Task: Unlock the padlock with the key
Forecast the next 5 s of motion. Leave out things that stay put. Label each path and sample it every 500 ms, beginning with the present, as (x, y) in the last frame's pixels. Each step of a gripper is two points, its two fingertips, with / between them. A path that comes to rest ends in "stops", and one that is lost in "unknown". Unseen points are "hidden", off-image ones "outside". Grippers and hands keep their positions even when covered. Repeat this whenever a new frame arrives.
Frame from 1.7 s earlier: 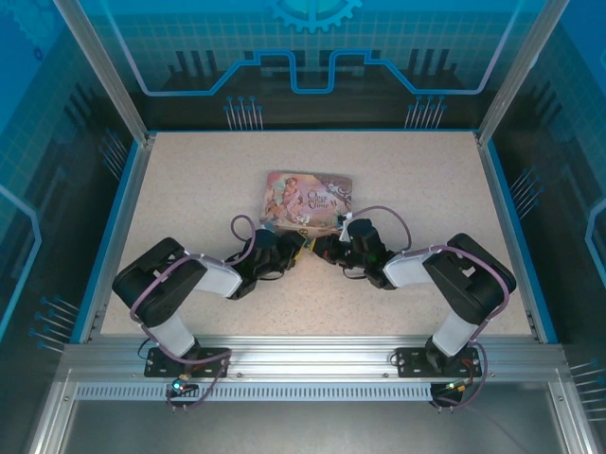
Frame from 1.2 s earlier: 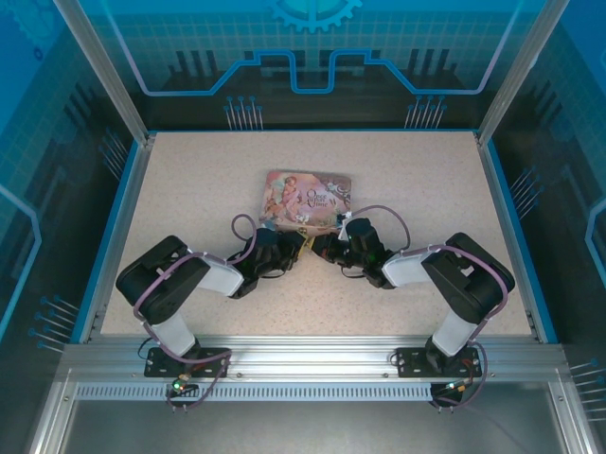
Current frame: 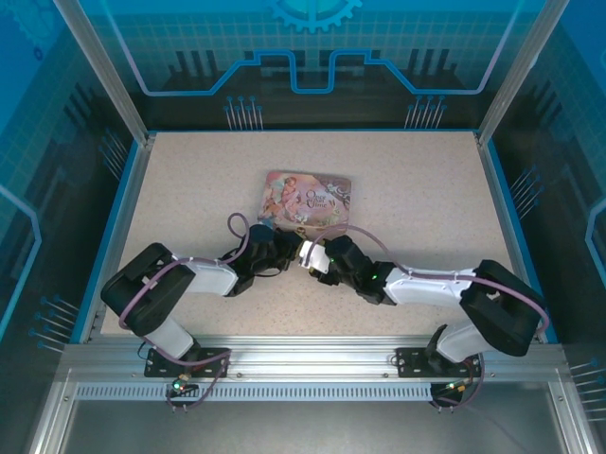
robot's left gripper: (302, 240)/(302, 239) (301, 241)/(301, 240) (300, 242)/(301, 241) (299, 241)/(299, 240) (299, 241)/(300, 240) (297, 244)/(297, 242) (296, 246)/(297, 245) (299, 243)/(301, 242) (299, 245)/(305, 242) (298, 253)/(308, 249) (290, 245)/(310, 240)
robot's right gripper: (314, 262)/(320, 246) (307, 254)/(310, 243) (307, 249)/(308, 244) (306, 244)/(306, 244) (306, 245)/(306, 245) (315, 248)/(327, 239) (341, 242)/(355, 236) (350, 246)/(365, 241) stops

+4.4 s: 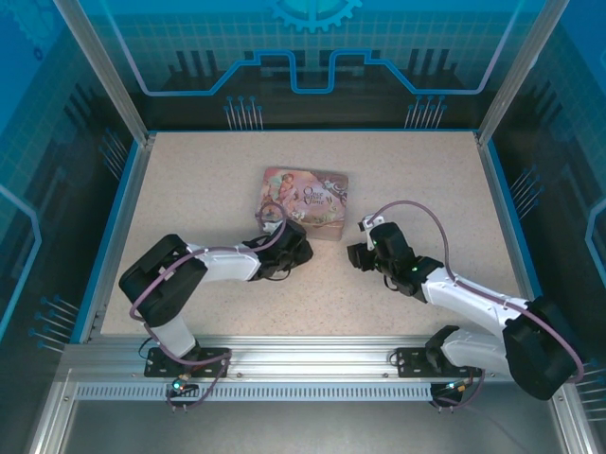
pink illustrated tin box: (303, 202) (302, 202) (302, 202) (302, 202) (302, 202) (300, 201) (296, 198) (292, 195) stops
small blue padlock: (299, 240) (299, 239) (299, 238) (299, 238) (299, 238) (299, 237) (299, 233) (299, 229) (299, 228) hidden hidden
robot's left gripper: (298, 255)/(306, 251) (290, 246)/(309, 240) (291, 242)/(312, 237) (300, 242)/(315, 238) (310, 237)/(324, 234) (298, 229)/(317, 225) (233, 210)/(256, 198) (223, 218)/(246, 205) (212, 220)/(237, 205) (208, 224)/(231, 209) (207, 231)/(229, 215)
robot's right gripper: (353, 247)/(369, 242) (353, 247)/(369, 242) (354, 247)/(370, 242) (355, 248)/(371, 243) (356, 250)/(372, 245) (352, 252)/(368, 246) (331, 234)/(354, 233) (315, 187)/(335, 188) (310, 214)/(331, 209) (294, 245)/(312, 237) (297, 241)/(308, 235)

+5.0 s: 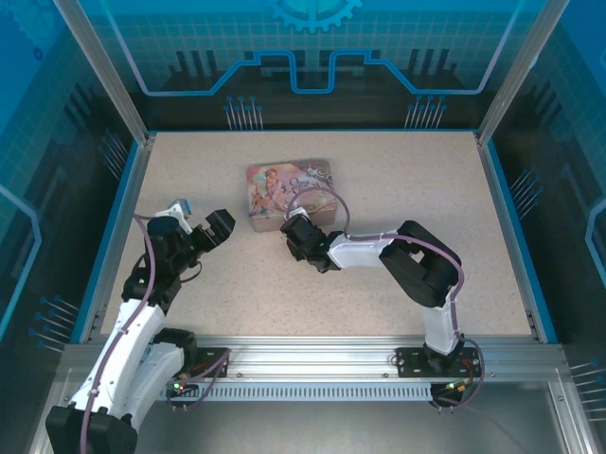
pink illustrated tin box: (291, 194) (291, 193) (291, 193) (291, 193) (290, 193) (290, 195) (290, 203) (291, 211) stops
small blue padlock: hidden hidden (296, 226) (297, 225) (298, 225) (299, 226) (305, 232) (311, 238) (313, 240) (313, 240) hidden
small metal key: hidden hidden hidden hidden hidden (302, 233) (307, 240) (313, 246) (316, 248) hidden hidden
robot's left gripper: (207, 231)/(229, 215) (207, 232)/(229, 216) (207, 232)/(229, 216) (211, 230)/(233, 215) (233, 217)/(253, 202) (251, 209)/(268, 194) (255, 215)/(273, 202) (260, 240)/(279, 229) (248, 233)/(270, 223) (242, 222)/(264, 210) (263, 210)/(283, 199)
robot's right gripper: (297, 241)/(308, 235) (299, 234)/(300, 233) (298, 232)/(298, 232) (299, 235)/(311, 230) (313, 225)/(341, 218) (312, 197)/(337, 199) (311, 198)/(334, 199) (312, 208)/(337, 206) (330, 226)/(360, 216) (319, 264)/(340, 248) (312, 254)/(331, 241)

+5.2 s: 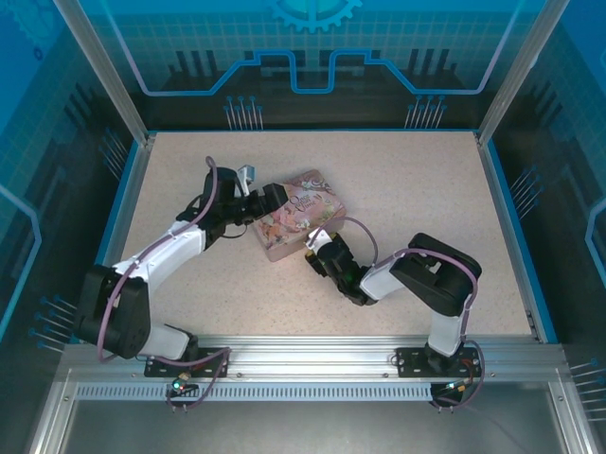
pink illustrated tin box: (294, 214) (294, 214) (294, 212) (293, 210) (293, 208) (293, 206) (293, 203) (294, 201) (295, 200) (295, 197) (293, 201)
small blue padlock: hidden hidden hidden (319, 236) (318, 233) (319, 230) (318, 229) (318, 228) (320, 225) (321, 222) (320, 227)
robot's left gripper: (267, 208)/(287, 197) (273, 215)/(293, 204) (272, 215)/(293, 204) (272, 214)/(293, 204) (272, 213)/(293, 204) (273, 213)/(294, 204) (276, 213)/(297, 205) (278, 213)/(301, 207) stops
robot's right gripper: (313, 249)/(329, 238) (316, 244)/(324, 238) (323, 242)/(325, 241) (322, 241)/(325, 239) (318, 238)/(322, 235) (321, 236)/(321, 236) (319, 236)/(320, 236) (318, 233)/(318, 233) (321, 229)/(322, 229) (322, 222)/(323, 222) (323, 224)/(323, 224)

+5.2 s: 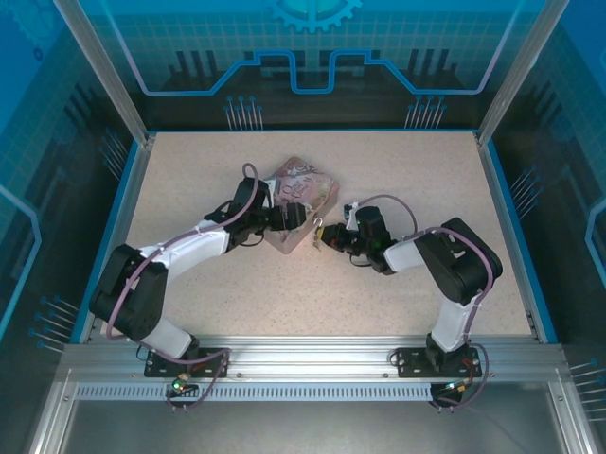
pink illustrated tin box: (292, 203) (292, 204) (292, 204) (289, 205) (284, 208) (278, 211) stops
small blue padlock: (320, 230) (319, 230) (318, 233) (320, 232) (319, 229) (319, 225) (319, 211) (326, 225) (334, 246) (341, 263) (341, 263)
small metal key: (316, 243) (316, 239) (315, 242) (315, 241) (314, 239) (315, 237) hidden hidden hidden (341, 274) (341, 274)
robot's left gripper: (276, 216)/(301, 214) (290, 212)/(314, 209) (309, 211)/(331, 209) (308, 213)/(330, 213) (307, 216)/(328, 216) (304, 218)/(326, 218) (307, 221)/(329, 220) (302, 227)/(327, 226) (274, 196)/(299, 194) (255, 206)/(281, 202) (189, 202)/(218, 189)
robot's right gripper: (321, 233)/(321, 233) (321, 233)/(321, 233) (318, 236)/(319, 236) (320, 233)/(320, 233) (321, 231)/(321, 231) (319, 229)/(319, 229) (321, 214)/(321, 214) (337, 206)/(337, 206) (345, 251)/(345, 251) (340, 265)/(347, 267) (368, 224)/(396, 229)

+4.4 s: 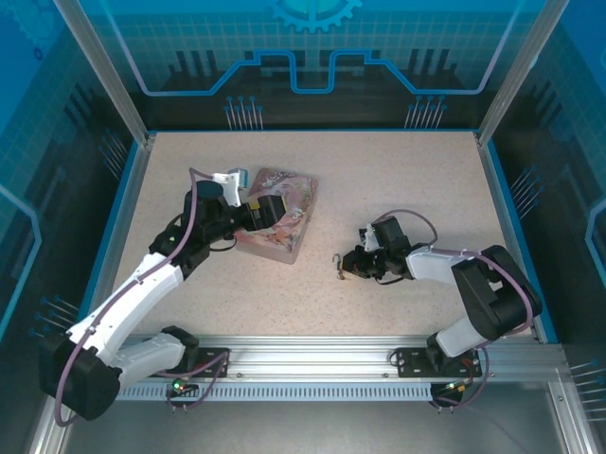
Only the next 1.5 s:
robot's left gripper: (258, 206)/(284, 202) (205, 198)/(234, 188) (170, 231)/(203, 220) (192, 218)/(223, 216)
robot's right gripper: (342, 267)/(344, 267) (358, 234)/(382, 240) (399, 223)/(431, 222) (391, 216)/(422, 212)

